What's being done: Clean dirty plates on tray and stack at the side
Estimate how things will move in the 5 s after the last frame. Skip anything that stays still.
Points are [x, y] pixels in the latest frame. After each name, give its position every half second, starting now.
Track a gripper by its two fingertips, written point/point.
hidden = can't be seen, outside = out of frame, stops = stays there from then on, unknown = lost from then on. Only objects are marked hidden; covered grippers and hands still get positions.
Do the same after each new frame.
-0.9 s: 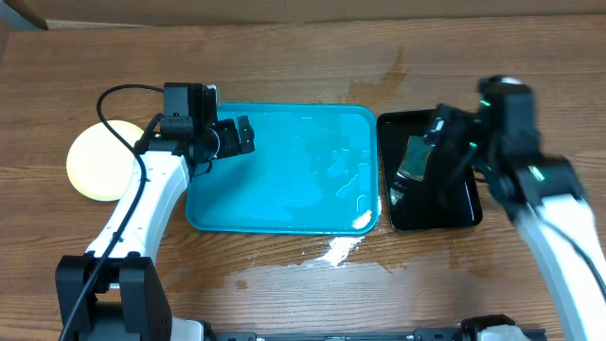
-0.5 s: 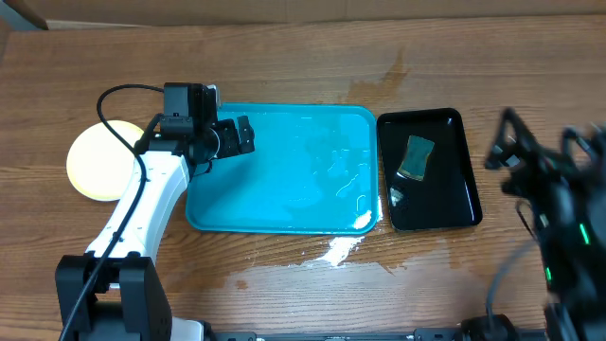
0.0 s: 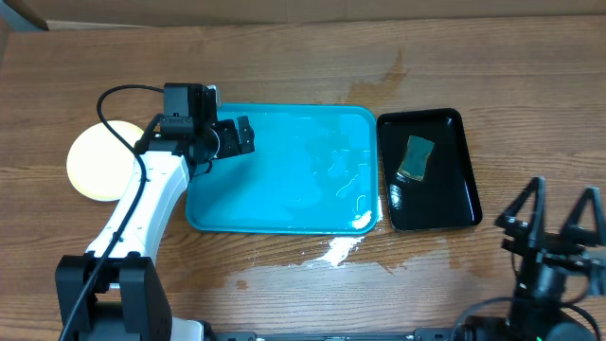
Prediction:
robot's left gripper: [210, 142]/[251, 133] [210, 142]/[251, 133] [210, 142]/[251, 133] [210, 142]/[251, 133] [199, 126]/[243, 117] [132, 160]/[193, 153] [129, 190]/[183, 183] [147, 191]/[193, 185] [163, 206]/[208, 196] stops
robot's right gripper: [536, 178]/[589, 188] [480, 179]/[526, 187] [470, 186]/[513, 195] stops

